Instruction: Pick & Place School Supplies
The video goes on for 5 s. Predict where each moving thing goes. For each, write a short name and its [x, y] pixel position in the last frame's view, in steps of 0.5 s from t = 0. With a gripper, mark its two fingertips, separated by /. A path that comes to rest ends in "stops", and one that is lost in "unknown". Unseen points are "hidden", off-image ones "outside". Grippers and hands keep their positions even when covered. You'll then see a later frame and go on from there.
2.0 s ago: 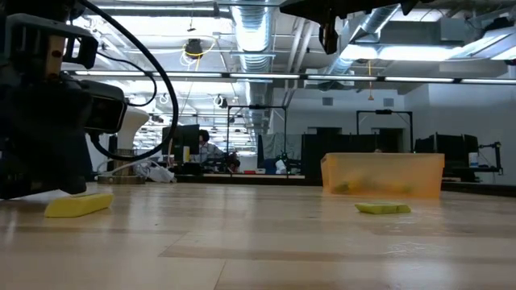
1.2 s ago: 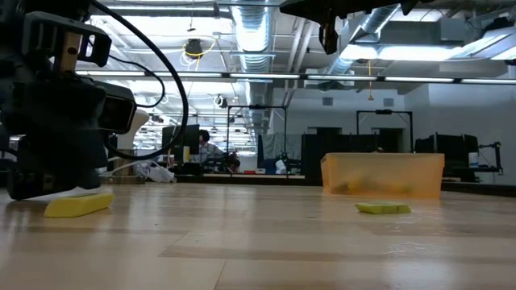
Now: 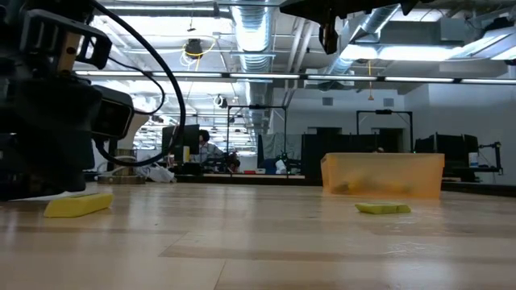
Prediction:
robot's left gripper: [74, 209]/[81, 193] [70, 218]/[78, 203] [45, 228]/[53, 213] [23, 237]/[30, 223] [98, 198]/[106, 183] [174, 133]/[179, 120] [152, 154]/[157, 144] [136, 168]/[141, 158] stops
robot's right gripper: [279, 9]/[279, 9] [279, 9]/[279, 9] [279, 9]/[279, 9] [279, 8]/[279, 8] [279, 9]/[279, 9] outside/[260, 3] [147, 22]/[147, 24] [82, 134]/[82, 134] [103, 157]/[103, 157] [109, 144]/[109, 144] [106, 156]/[106, 156]

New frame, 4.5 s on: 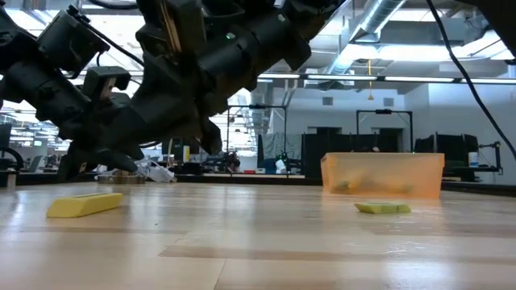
yellow eraser: [85, 205] [85, 205] [85, 205] [84, 205] [78, 198] [65, 199] [60, 203] stops
robot's left gripper: [136, 171]/[141, 161] [137, 171]/[142, 161] [136, 172]/[141, 163] [136, 172]/[141, 163] [135, 174]/[140, 164] [134, 175]/[139, 166] [127, 181]/[131, 172] stops
robot's right gripper: [109, 144]/[109, 144] [106, 156]/[106, 156] [109, 166]/[109, 166] [102, 190]/[102, 190] [110, 208]/[110, 208] [136, 229]/[136, 229] [77, 143]/[77, 143] [86, 169]/[86, 169] [94, 193]/[94, 193] [100, 201]/[100, 201] [61, 122]/[61, 122]

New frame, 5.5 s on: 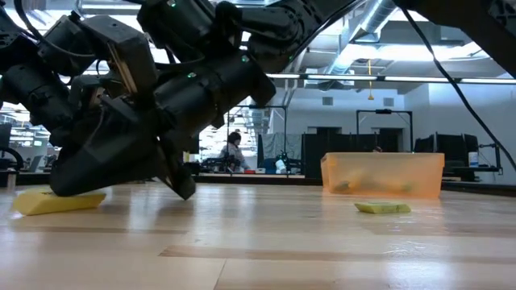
yellow eraser: [58, 201] [55, 204] [55, 204] [58, 200] [58, 198] [49, 204] [50, 202] [52, 199] [73, 204] stops
robot's left gripper: [123, 181]/[127, 172] [123, 181]/[127, 172] [123, 181]/[127, 172] [123, 182]/[127, 173] [122, 182]/[127, 173] [122, 182]/[126, 173] [122, 182]/[126, 173] [121, 185]/[125, 176] [113, 191]/[117, 183] [126, 145]/[125, 133] [109, 139]/[109, 138]
robot's right gripper: [62, 201]/[62, 201] [98, 233]/[98, 233] [57, 158]/[57, 158] [71, 198]/[71, 198] [95, 242]/[95, 242] [78, 198]/[78, 198] [60, 161]/[60, 161] [85, 191]/[85, 191] [120, 237]/[120, 237] [155, 189]/[155, 189] [187, 123]/[187, 123]

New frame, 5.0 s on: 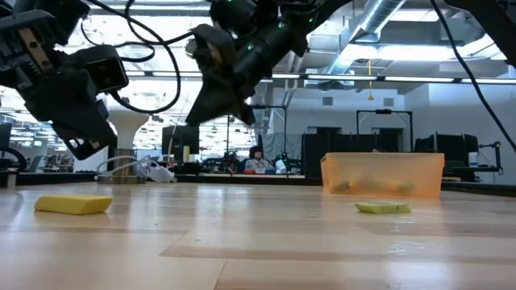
yellow eraser: [73, 204] [73, 204] [73, 204] [73, 204] [73, 204] [80, 202] [79, 203] [78, 204] [73, 204] [63, 205] [61, 205]
robot's left gripper: [109, 139]/[109, 138] [88, 140]/[88, 140] [110, 157]/[109, 157] [80, 184]/[80, 184] [73, 206]/[73, 206] [90, 214]/[90, 214] [115, 217]/[115, 217] [118, 172]/[118, 172] [93, 201]/[93, 201] [95, 205]/[95, 205] [82, 175]/[82, 175]
robot's right gripper: [187, 123]/[187, 123] [199, 95]/[199, 95] [209, 97]/[209, 97] [206, 93]/[206, 93] [202, 90]/[202, 90] [202, 89]/[202, 89] stops

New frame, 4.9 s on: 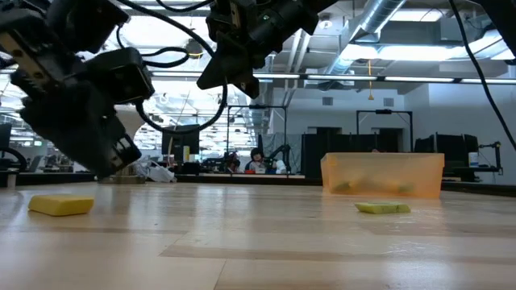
yellow eraser: [61, 205] [62, 205] [83, 197] [88, 196] [89, 196] [89, 196] [89, 196] [89, 196] [89, 196] [89, 196] [105, 187]
robot's left gripper: [102, 171]/[102, 171] [57, 193]/[57, 193] [98, 197]/[98, 197] [96, 218]/[96, 218] [142, 197]/[142, 196] [99, 147]/[94, 141] [87, 142]/[53, 121] [89, 178]/[53, 162] [95, 183]/[61, 170] [86, 205]/[46, 194] [77, 211]/[72, 210]
robot's right gripper: [200, 86]/[200, 86] [199, 85]/[199, 85] [196, 83]/[196, 83] [197, 82]/[197, 82] [199, 85]/[199, 85] [225, 26]/[225, 26] [240, 12]/[240, 12] [238, 9]/[238, 9] [238, 8]/[238, 8] stops

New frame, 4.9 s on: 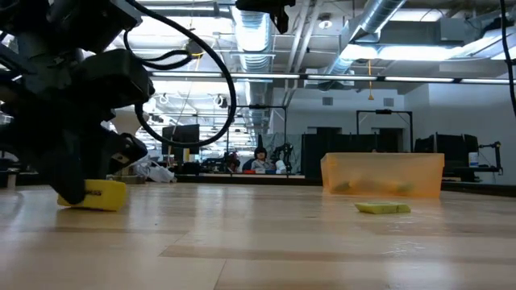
yellow eraser: [92, 195] [156, 156] hidden hidden hidden hidden hidden hidden hidden hidden hidden
robot's left gripper: [83, 211]/[66, 207] [143, 171]/[141, 168] [230, 20]/[230, 16] outside outside outside outside outside outside stops
robot's right gripper: [236, 5]/[236, 5] outside outside outside outside outside outside outside outside outside outside

